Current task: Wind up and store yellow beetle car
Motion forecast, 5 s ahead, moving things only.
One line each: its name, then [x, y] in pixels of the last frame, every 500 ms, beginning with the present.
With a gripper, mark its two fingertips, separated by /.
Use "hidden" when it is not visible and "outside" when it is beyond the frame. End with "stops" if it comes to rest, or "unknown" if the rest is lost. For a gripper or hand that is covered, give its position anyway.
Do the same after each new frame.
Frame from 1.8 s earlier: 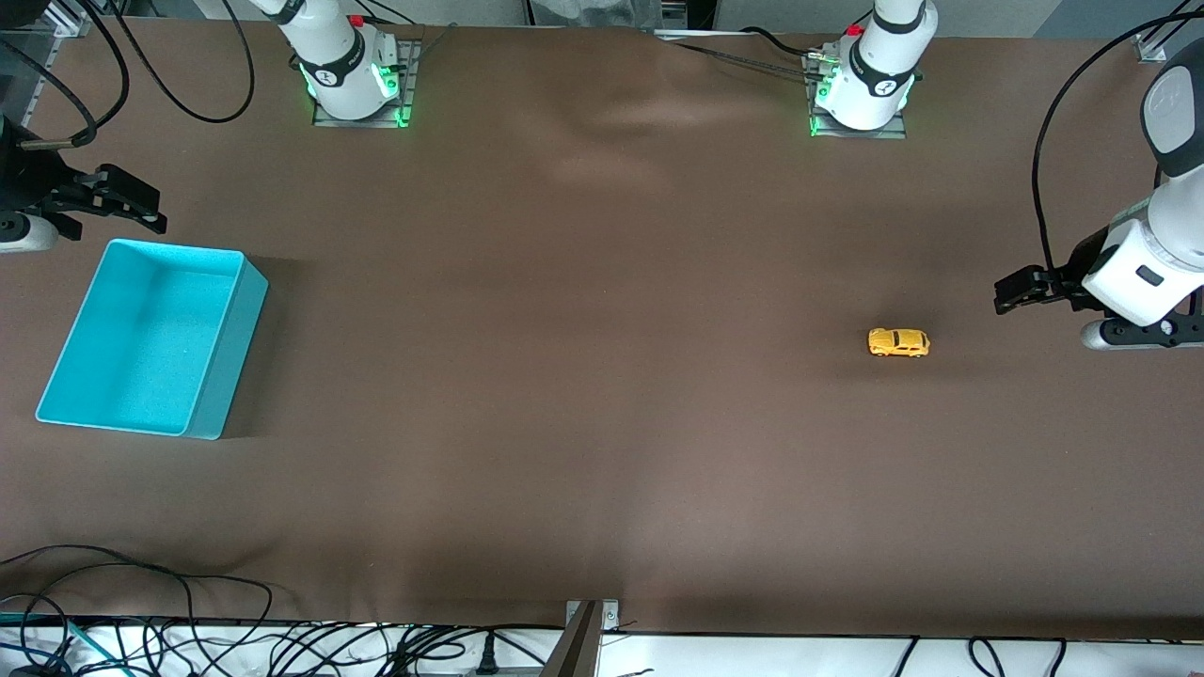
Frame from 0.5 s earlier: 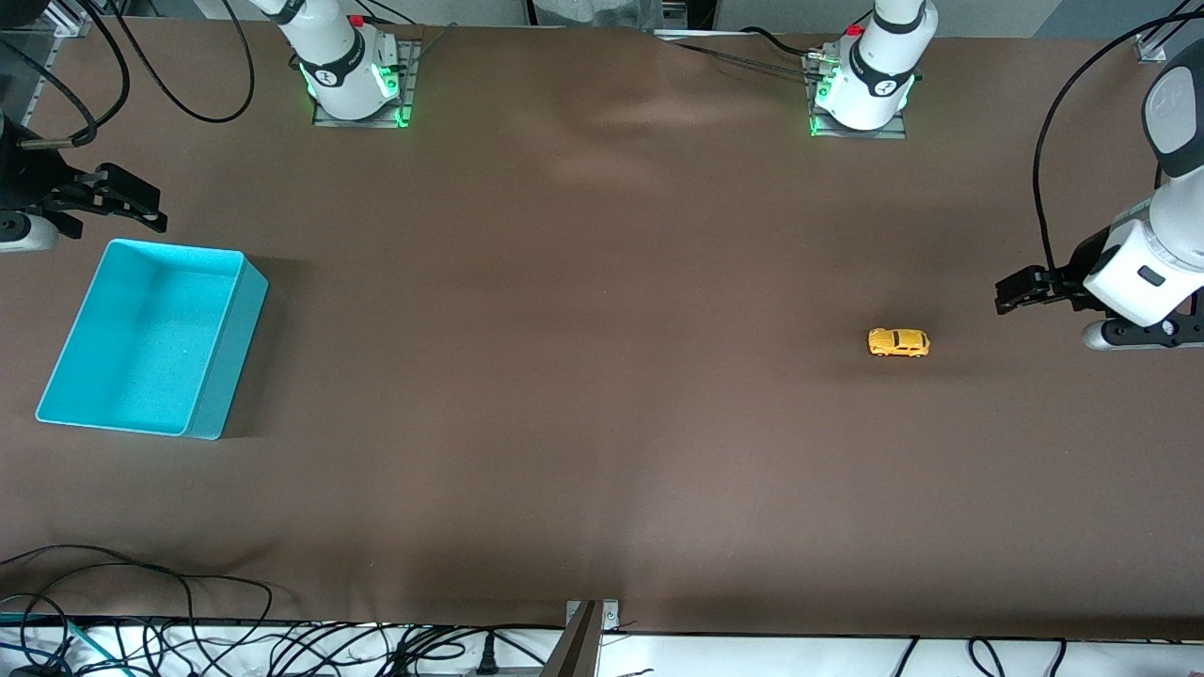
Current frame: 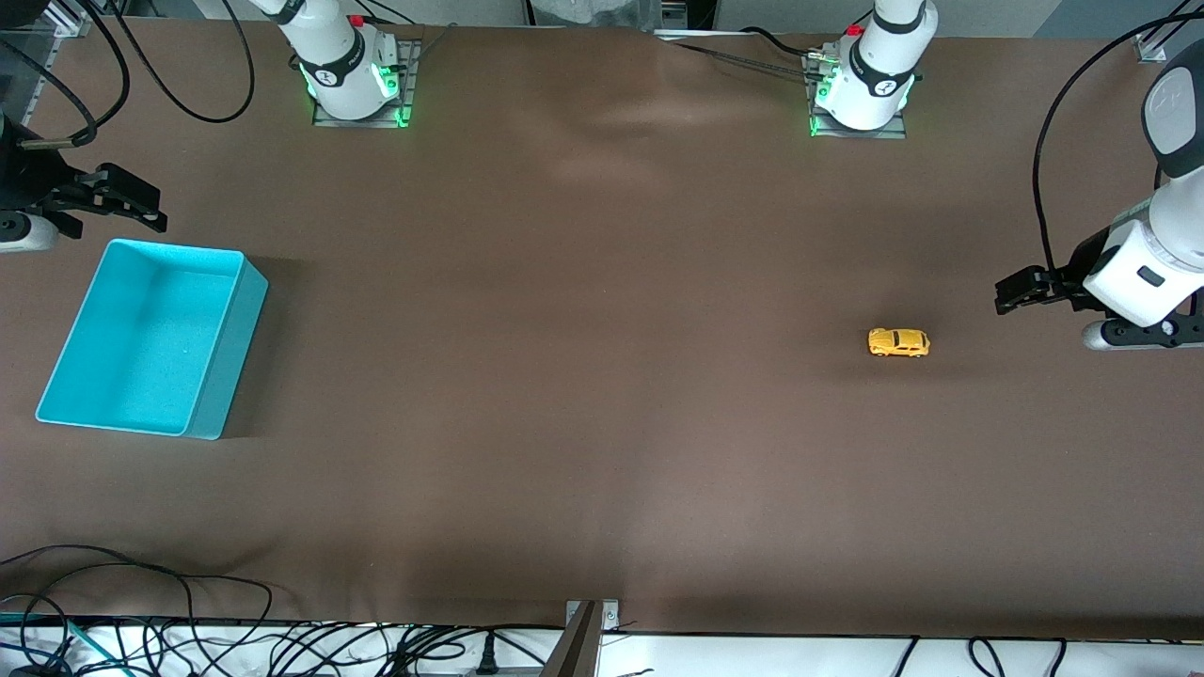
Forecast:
robot's left gripper: [1001, 306]/[1070, 303] [1000, 307]/[1069, 304] [999, 307]/[1068, 304] [999, 308]/[1067, 304] [1002, 308]/[1071, 304] [1006, 312]/[1072, 300] [1006, 337]/[1041, 287] [988, 363]/[995, 305] [967, 379]/[959, 325] [931, 378]/[920, 330] [916, 369]/[905, 323]

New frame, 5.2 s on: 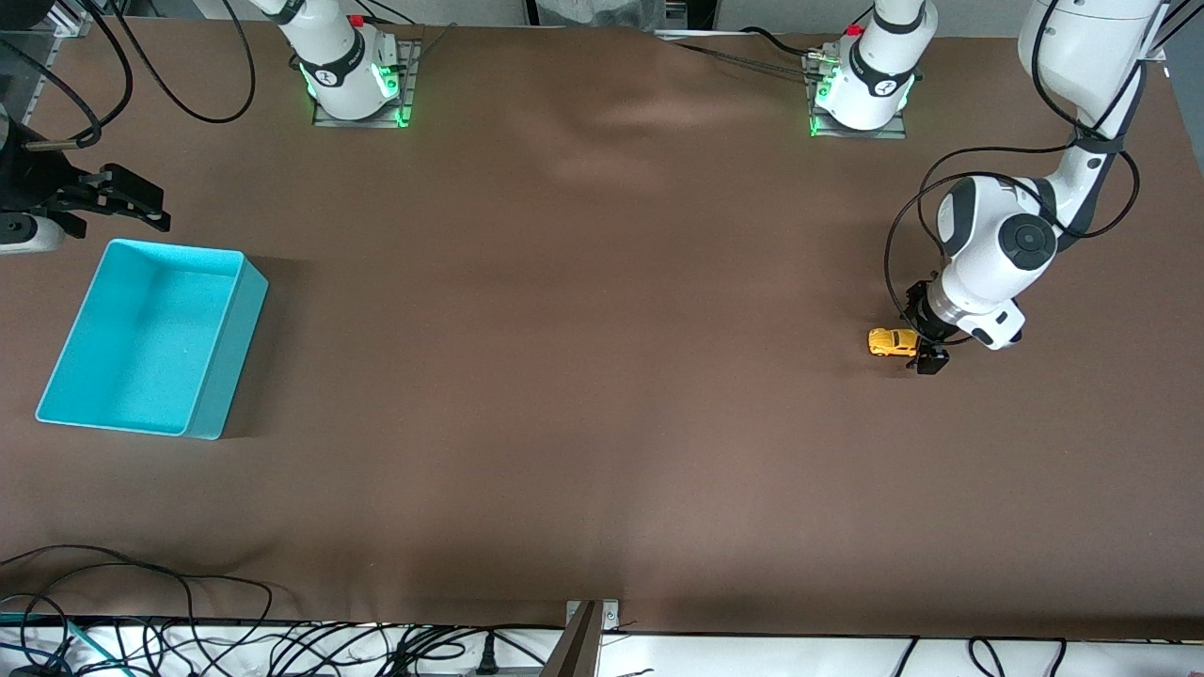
yellow beetle toy car: [899, 342] [899, 344] [899, 345] [873, 338] [823, 324] [837, 326] [879, 331] [894, 332] [910, 334] [923, 339] [882, 340]
robot's left gripper: [910, 365]/[904, 320] [905, 358]/[901, 315] [902, 349]/[900, 328] [882, 352]/[879, 330] [827, 334]/[824, 313] [841, 335]/[837, 314] [887, 339]/[882, 318] [919, 340]/[913, 319] [929, 342]/[923, 321] [931, 345]/[925, 323] [946, 373]/[932, 328]

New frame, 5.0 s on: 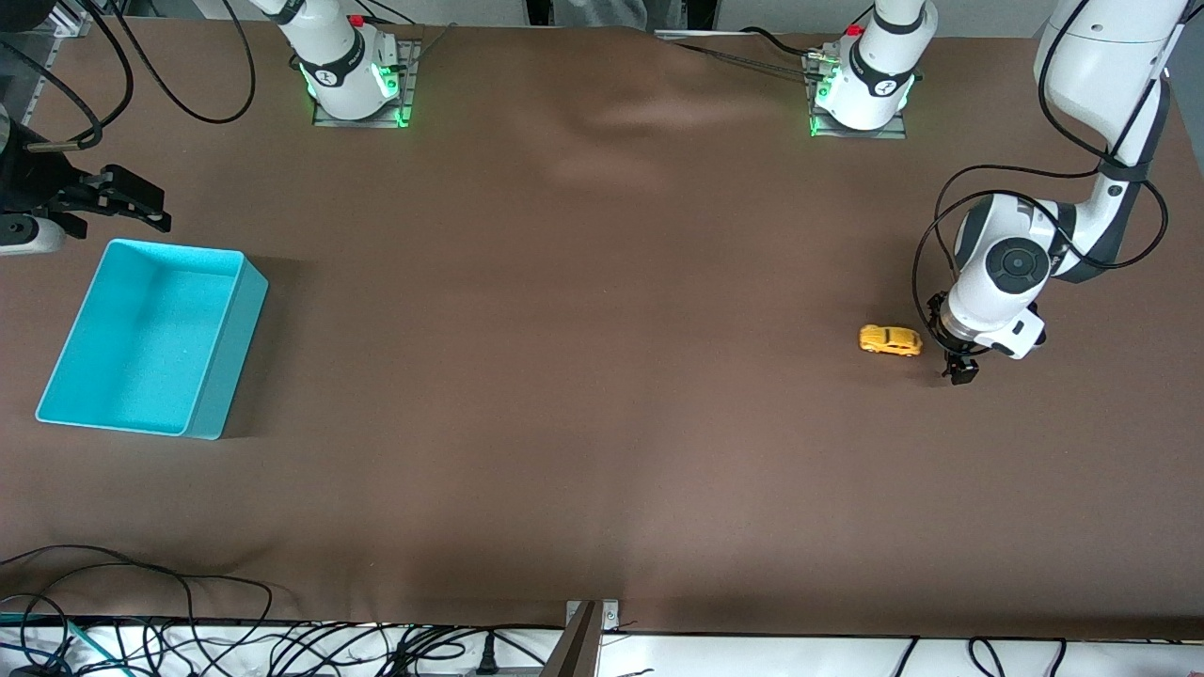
yellow beetle toy car: [890, 340] [737, 323] [498, 300] [296, 286] stops
robot's left gripper: [946, 373]/[932, 328] [950, 369]/[936, 324] [975, 391]/[966, 338] [1004, 411]/[1000, 353] [1007, 413]/[1017, 357] [1008, 401]/[1048, 356] [977, 375]/[1040, 358] [974, 359]/[1040, 349] stops
robot's right gripper: [94, 231]/[170, 225] [94, 231]/[170, 225] [94, 231]/[170, 225] [95, 230]/[170, 225] [98, 231]/[174, 224] [129, 238]/[203, 229] [157, 263]/[228, 253] [198, 286]/[263, 272] [218, 305]/[271, 274] [245, 311]/[279, 267] [259, 301]/[284, 256]

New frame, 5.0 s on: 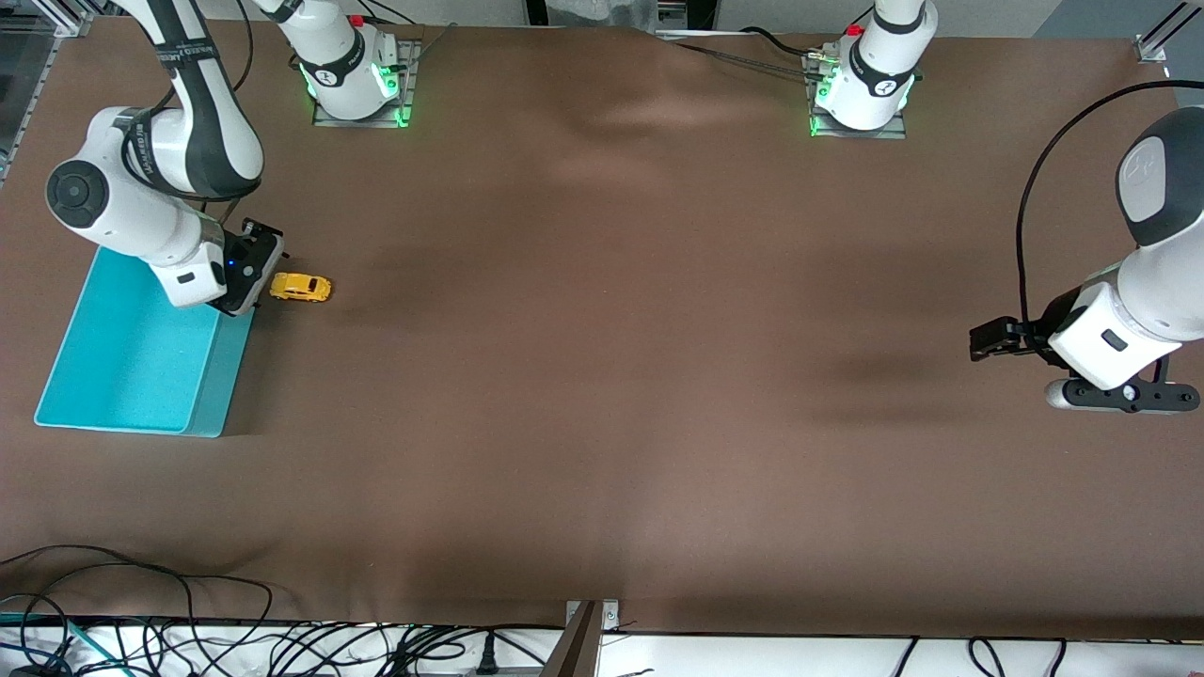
yellow beetle toy car: [301, 288] [301, 288] [301, 288] [307, 285] [304, 283] [273, 273] [226, 258] [193, 271] [167, 293] [166, 309] [173, 314]
robot's right gripper: [258, 301]/[284, 256] [283, 291]/[301, 247] [292, 290]/[310, 248] [299, 290]/[306, 265] [298, 289]/[303, 268] [267, 281]/[270, 258] [219, 269]/[220, 244] [187, 284]/[185, 261] [162, 305]/[159, 282] [164, 320]/[158, 299] [173, 324]/[167, 304]

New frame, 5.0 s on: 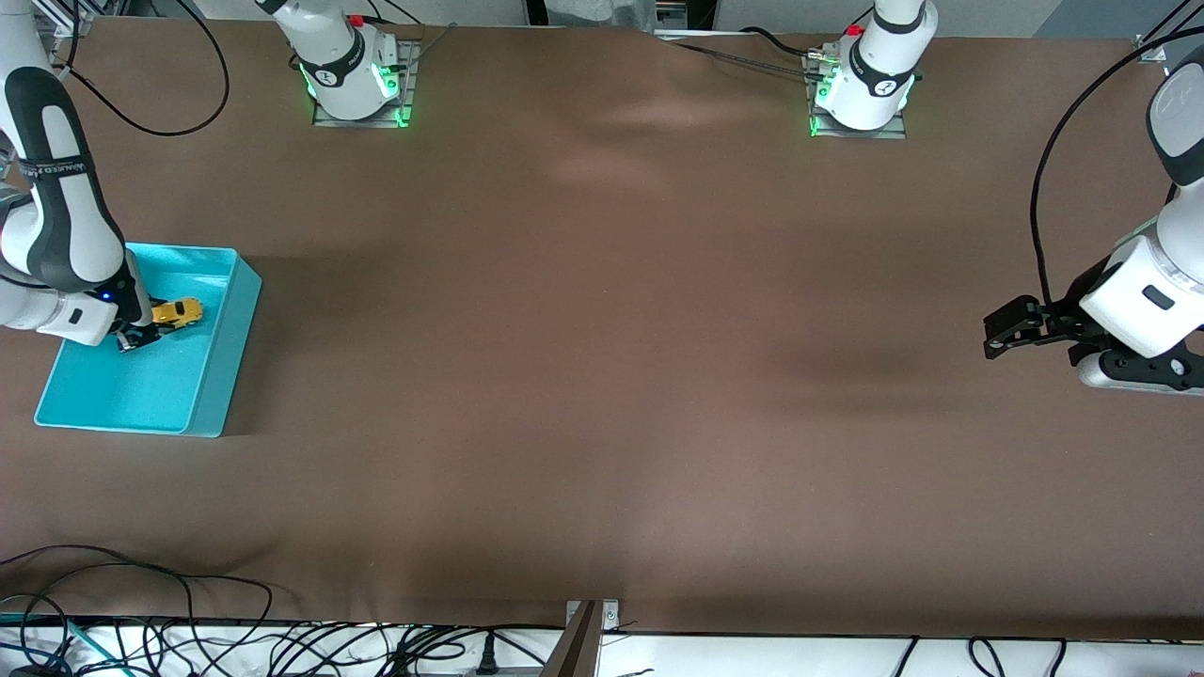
robot's right gripper: [173, 324]/[167, 304] [171, 321]/[166, 300] [171, 320]/[165, 299] [171, 320]/[165, 299] [172, 325]/[163, 293] [166, 343]/[155, 296] [182, 336]/[181, 281] [158, 316]/[189, 262] [176, 291]/[230, 250] [172, 256]/[240, 237] [113, 217]/[188, 207]

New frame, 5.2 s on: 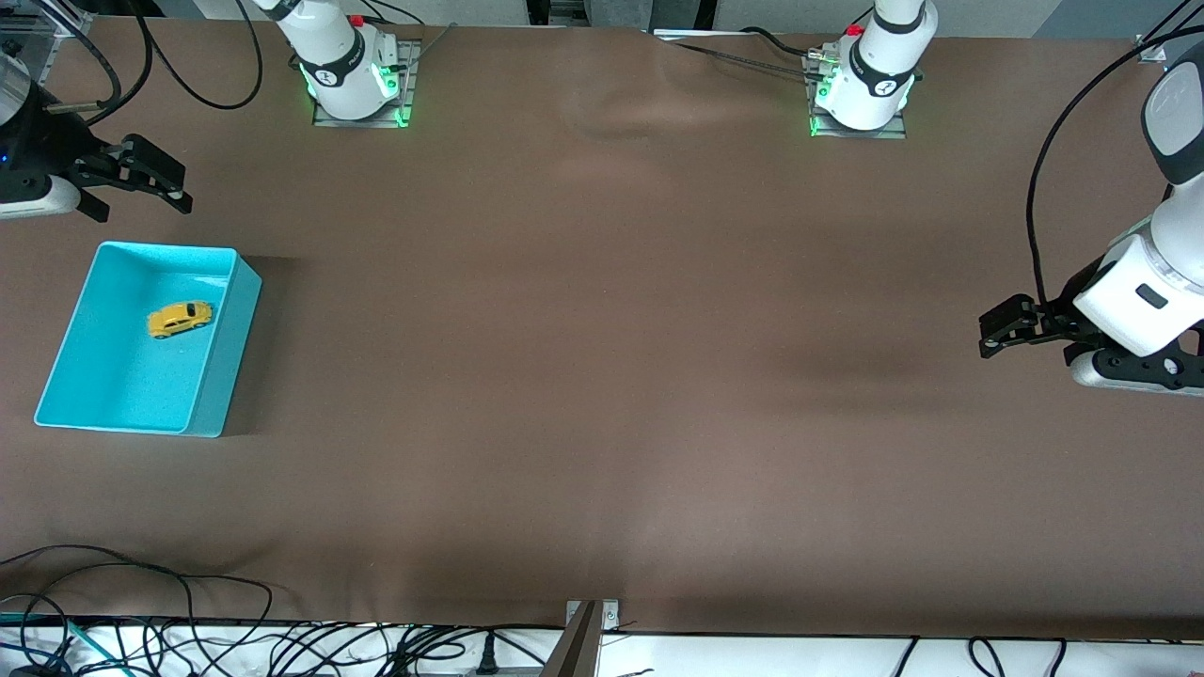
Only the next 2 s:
robot's right gripper: [115, 215]/[190, 207] [110, 213]/[183, 208] [80, 191]/[153, 189] [87, 188]/[160, 185] [93, 193]/[166, 190]

